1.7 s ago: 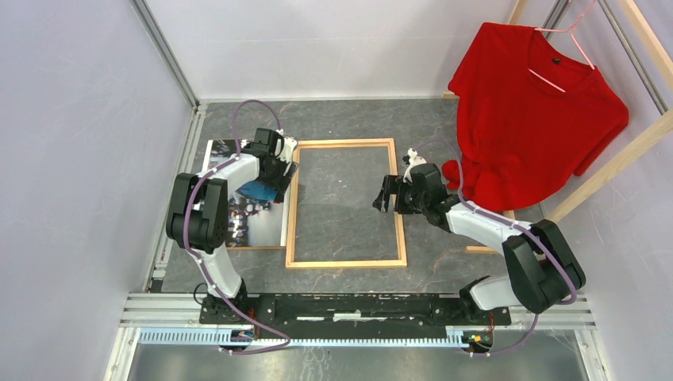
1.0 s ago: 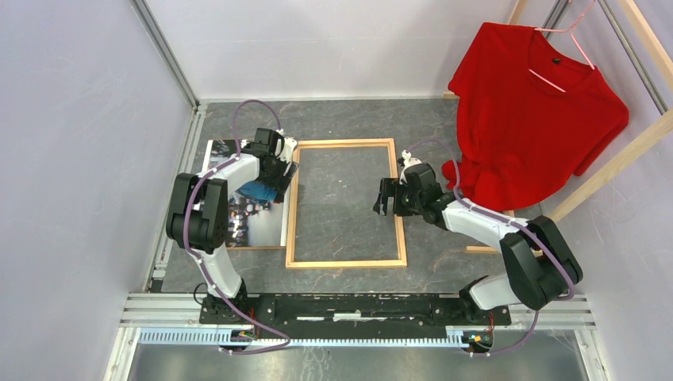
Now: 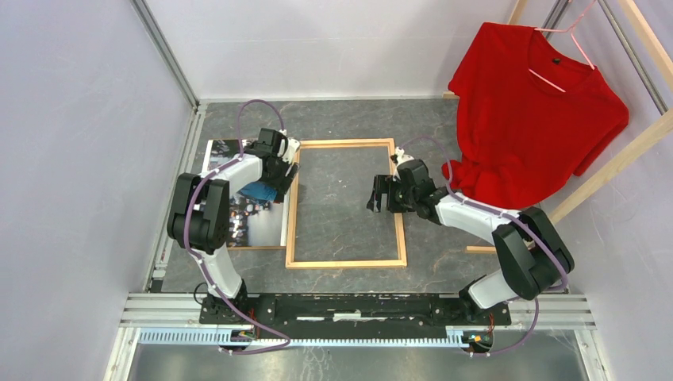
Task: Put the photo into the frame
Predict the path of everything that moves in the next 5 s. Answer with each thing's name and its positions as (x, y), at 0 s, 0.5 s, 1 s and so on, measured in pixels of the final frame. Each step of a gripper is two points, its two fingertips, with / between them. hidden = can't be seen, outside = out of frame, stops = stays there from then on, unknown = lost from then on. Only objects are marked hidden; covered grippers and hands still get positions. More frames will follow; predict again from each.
wooden picture frame: (346, 202) (359, 201) (367, 202) stops
robot's left gripper: (268, 181)/(286, 190) (284, 176)/(301, 188) (294, 177)/(310, 189) (199, 164)/(223, 167) (189, 189)/(213, 191) (195, 191)/(217, 193) (215, 189)/(235, 192) (180, 175)/(202, 177) (180, 185)/(200, 186) stops
robot's right gripper: (368, 206)/(391, 205) (374, 192)/(397, 192) (364, 196)/(386, 196) (289, 181)/(311, 178) (285, 195)/(308, 193) (283, 194)/(305, 193) (279, 192)/(300, 194) stops

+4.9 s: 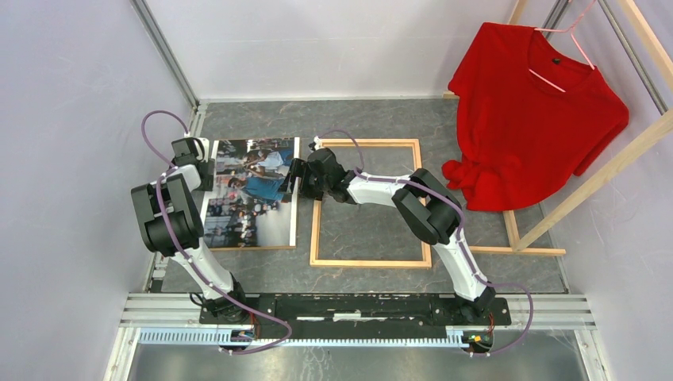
robot's right gripper: (279, 192)/(299, 196) (279, 195)/(299, 199) (280, 218)/(303, 218) (279, 229)/(301, 231) (271, 234)/(293, 236) (271, 234)/(292, 237) (270, 235)/(292, 238) (270, 235)/(291, 239) (270, 235)/(290, 239) (269, 232)/(289, 237) (264, 205)/(286, 207)

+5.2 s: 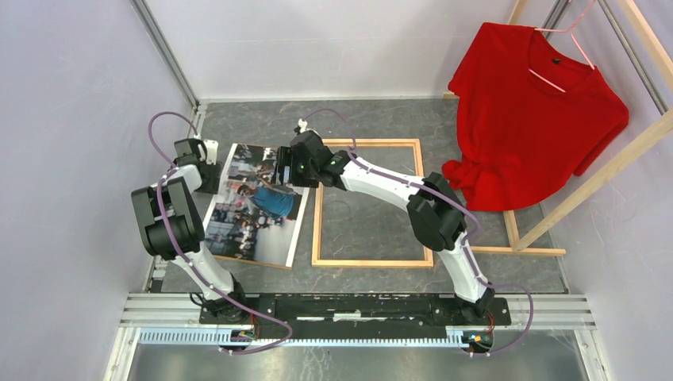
wooden picture frame: (371, 202) (377, 202) (383, 201) stops
robot's left gripper: (197, 188)/(214, 190) (196, 178)/(218, 179) (194, 180)/(215, 181) (201, 170)/(220, 170) (198, 170)/(217, 171) (206, 168)/(224, 170) (207, 166)/(225, 169) stops
robot's right gripper: (272, 183)/(295, 184) (286, 185)/(309, 187) (303, 177)/(326, 181) (293, 174)/(314, 181) (290, 175)/(309, 183) (300, 168)/(321, 175) (298, 167)/(319, 171) (295, 169)/(317, 171) (295, 173)/(317, 174) (291, 171)/(312, 173) (300, 170)/(322, 172)

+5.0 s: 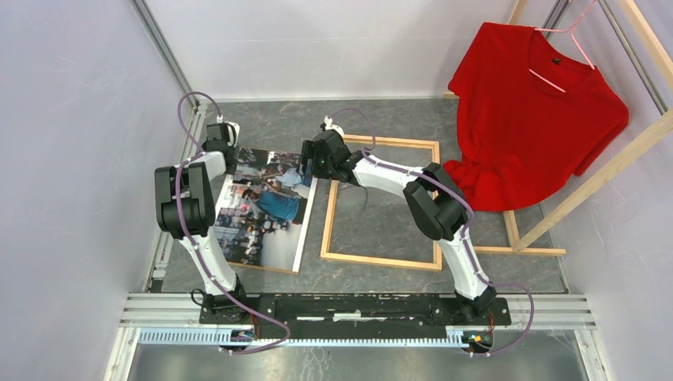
printed photo: (265, 207) (265, 214) (257, 213) (250, 206) (250, 206) (250, 206) (251, 204) stops
brown backing board: (265, 208) (265, 215) (257, 214) (250, 207) stops
robot's left gripper: (211, 166)/(227, 169) (200, 174)/(220, 175) (200, 184)/(220, 186) (203, 174)/(222, 176) (207, 174)/(228, 176) (193, 192)/(218, 193) (175, 213)/(203, 216) (165, 246)/(191, 252) (173, 221)/(198, 227) (186, 220)/(208, 226) (188, 219)/(210, 226)
robot's right gripper: (299, 169)/(321, 172) (302, 181)/(325, 184) (295, 189)/(318, 193) (283, 165)/(302, 171) (291, 179)/(312, 181) (275, 229)/(298, 217) (286, 225)/(308, 210) (296, 207)/(316, 198) (298, 204)/(321, 199) (287, 207)/(307, 207) (287, 216)/(302, 220)

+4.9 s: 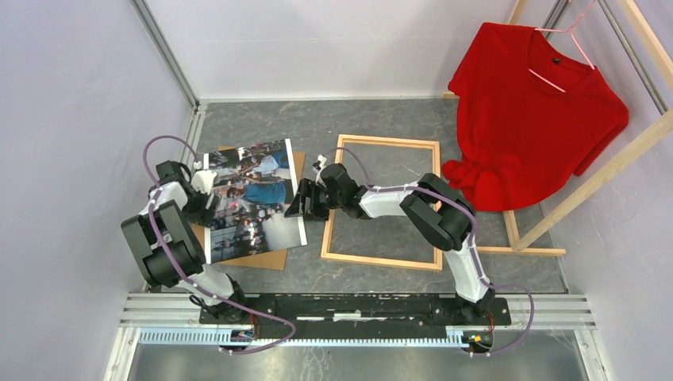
printed photo: (252, 200) (251, 199) (250, 198) (249, 198) (295, 125) (347, 86) (375, 185) (368, 201) (365, 197) (371, 185) (384, 178)
robot's left gripper: (188, 219)/(210, 226) (188, 218)/(210, 226) (188, 218)/(210, 226) (186, 216)/(210, 225) (185, 196)/(211, 201) (190, 198)/(216, 202) stops
robot's right gripper: (286, 215)/(302, 219) (289, 216)/(298, 220) (283, 210)/(288, 211) (293, 213)/(293, 213) (330, 151)/(330, 151) (387, 141)/(387, 141) (382, 229)/(382, 229) (342, 226)/(342, 226) (346, 221)/(346, 221) (357, 206)/(357, 206) (396, 181)/(396, 181)

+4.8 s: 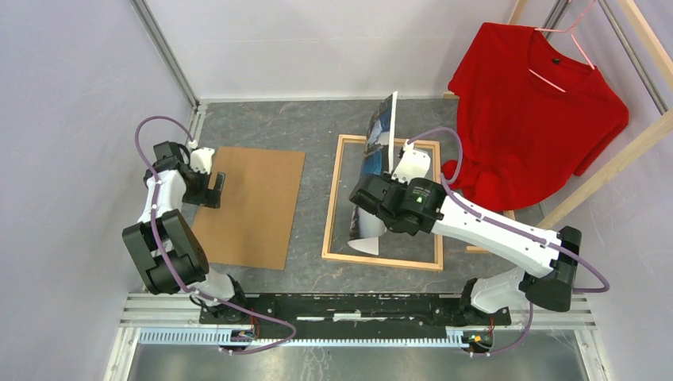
printed photo: (374, 177) (406, 181) (428, 185) (413, 192) (398, 198) (391, 201) (392, 201) (391, 201) (388, 200) stops
robot's left gripper: (192, 200)/(218, 205) (192, 200)/(218, 205) (192, 200)/(219, 205) (192, 201)/(219, 206) (191, 201)/(218, 206) (191, 201)/(218, 206) (191, 201)/(218, 206) (191, 201)/(218, 206) (192, 201)/(218, 206) (190, 202)/(217, 208) (169, 205)/(193, 208)
robot's right gripper: (388, 199)/(388, 199) (426, 149)/(426, 149) (403, 184)/(403, 184) (380, 201)/(380, 201) (352, 197)/(352, 197) (348, 198)/(348, 198) (359, 204)/(359, 204) (354, 206)/(360, 203) (338, 215)/(364, 201) (322, 217)/(349, 203) (286, 225)/(311, 218)

